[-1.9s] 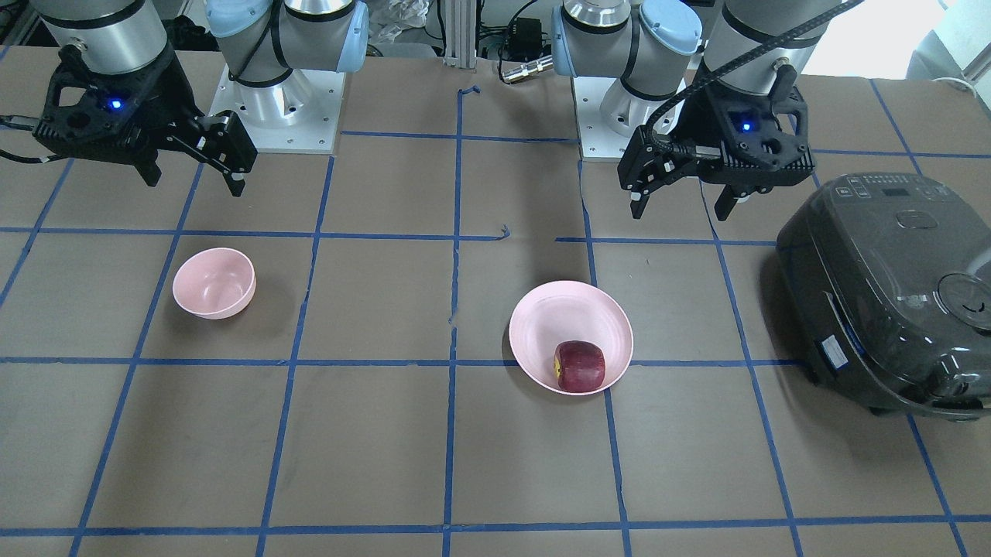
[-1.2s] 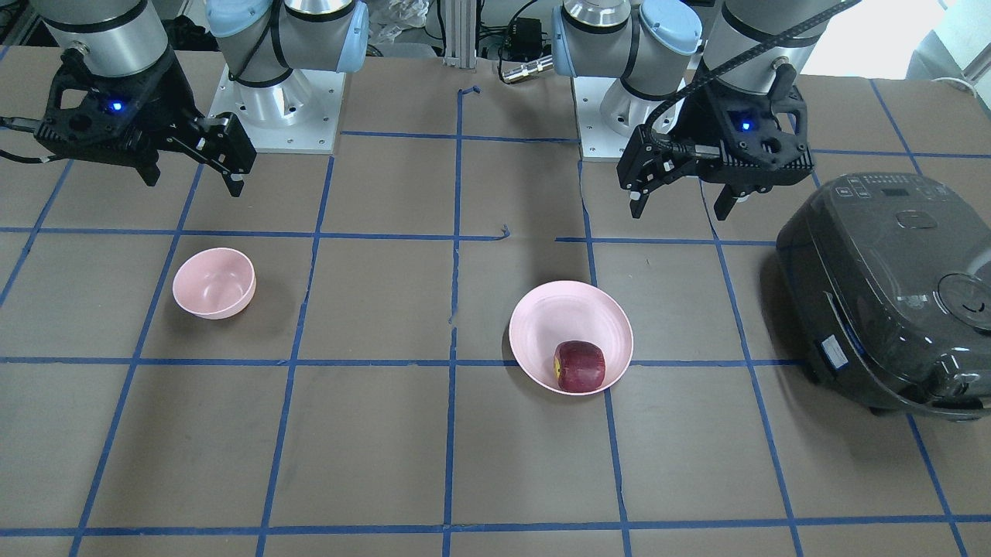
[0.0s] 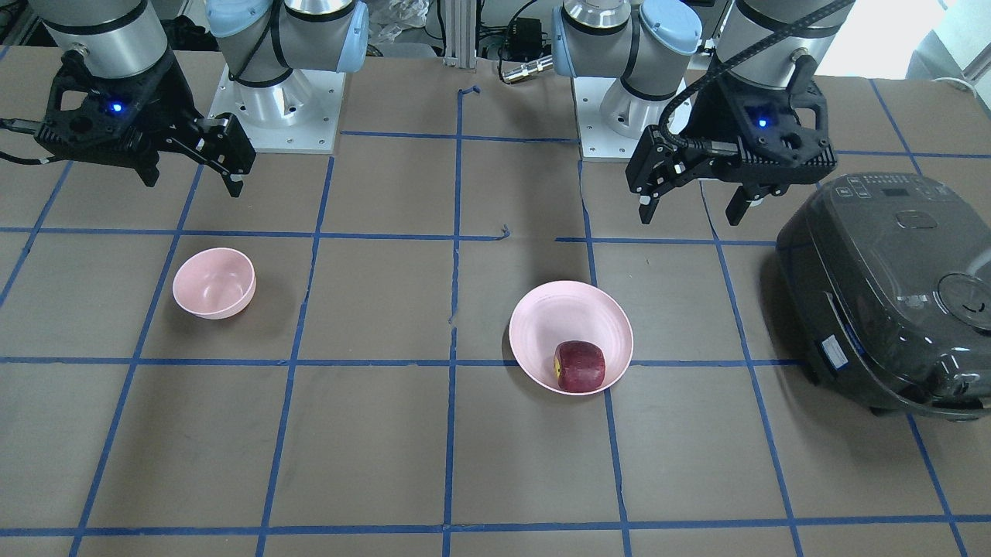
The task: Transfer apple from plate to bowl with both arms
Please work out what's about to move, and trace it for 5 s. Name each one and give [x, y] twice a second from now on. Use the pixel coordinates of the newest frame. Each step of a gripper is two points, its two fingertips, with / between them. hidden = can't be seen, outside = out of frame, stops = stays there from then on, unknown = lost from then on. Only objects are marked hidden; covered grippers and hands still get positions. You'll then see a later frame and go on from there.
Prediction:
dark red apple: [579, 365] [579, 365] [579, 365] [579, 365] [579, 365] [579, 365] [579, 365] [584, 362] [596, 354] [608, 345] [613, 338]
small pink bowl: [214, 283] [214, 283] [214, 283] [214, 283] [214, 283] [214, 283] [217, 281] [239, 282] [290, 285] [341, 289] [362, 295]
robot's left gripper: [726, 221]/[646, 220] [710, 255]/[633, 255] [659, 328]/[588, 332] [626, 363]/[566, 367] [613, 364]/[558, 369] [609, 366]/[556, 371] [602, 368]/[561, 372] [610, 360]/[566, 363] [621, 349]/[575, 352] [631, 344]/[584, 346] [637, 338]/[589, 339]
robot's right gripper: [236, 191]/[159, 182] [235, 193]/[157, 183] [234, 209]/[158, 200] [204, 243]/[133, 240] [197, 263]/[136, 265] [213, 276]/[158, 278] [215, 283]/[177, 284] [200, 282]/[194, 282] [235, 270]/[231, 270] [318, 288]/[315, 289] [340, 295]/[337, 295]

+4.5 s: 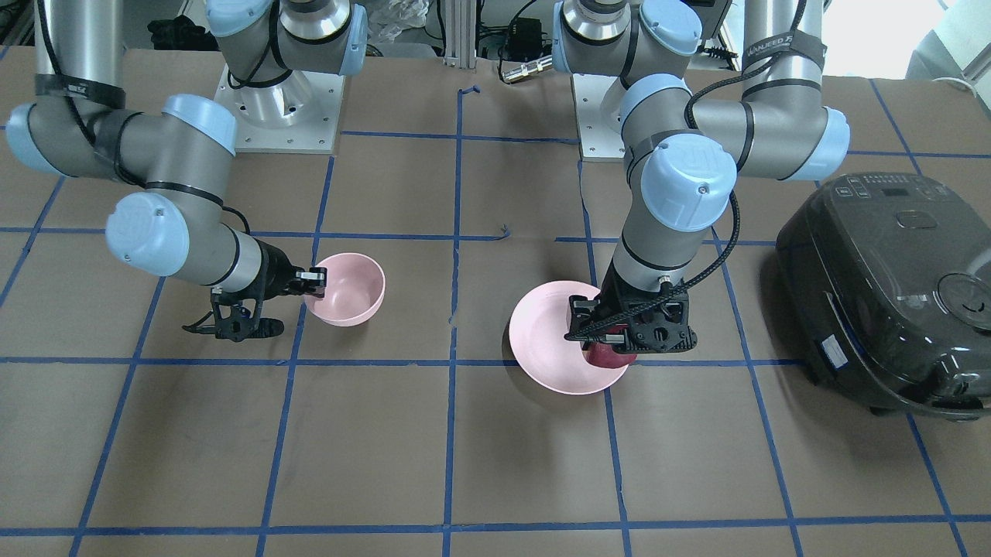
dark red apple: [609, 345] [613, 338] [591, 328] [566, 317] [505, 295] [451, 282] [412, 279] [377, 276] [375, 280] [372, 284] [370, 288]
small pink bowl: [344, 289] [364, 295] [369, 292] stops
robot's left gripper: [632, 343]/[585, 346] [636, 337]/[589, 339] [622, 331]/[574, 331] [591, 319]/[543, 319] [529, 295]/[482, 297] [449, 274]/[403, 277] [412, 275]/[368, 279] [400, 276]/[357, 281] [396, 282]/[353, 287] [397, 285]/[354, 289] [405, 284]/[354, 287]
robot's right gripper: [321, 289]/[318, 290] [341, 295]/[338, 295] [352, 287]/[349, 287] [350, 289]/[330, 288] [307, 276]/[247, 272] [262, 233]/[190, 227] [240, 231]/[167, 218] [226, 228]/[151, 213] [234, 227]/[158, 213] [236, 223]/[161, 210] [238, 219]/[162, 206]

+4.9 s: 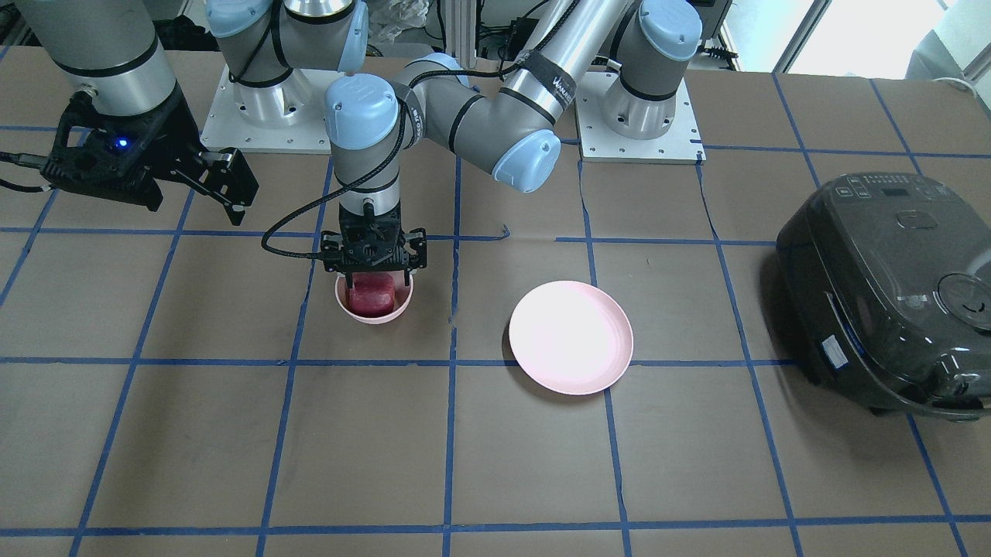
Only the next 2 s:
robot's left gripper: [404, 284]/[353, 287] [430, 287]/[370, 290] [533, 291]/[468, 293] [668, 237]/[596, 241] [749, 198]/[673, 205]
robot's right gripper: [237, 219]/[162, 206] [240, 214]/[165, 202] [250, 202]/[173, 192] [277, 195]/[201, 189] [274, 195]/[197, 189]

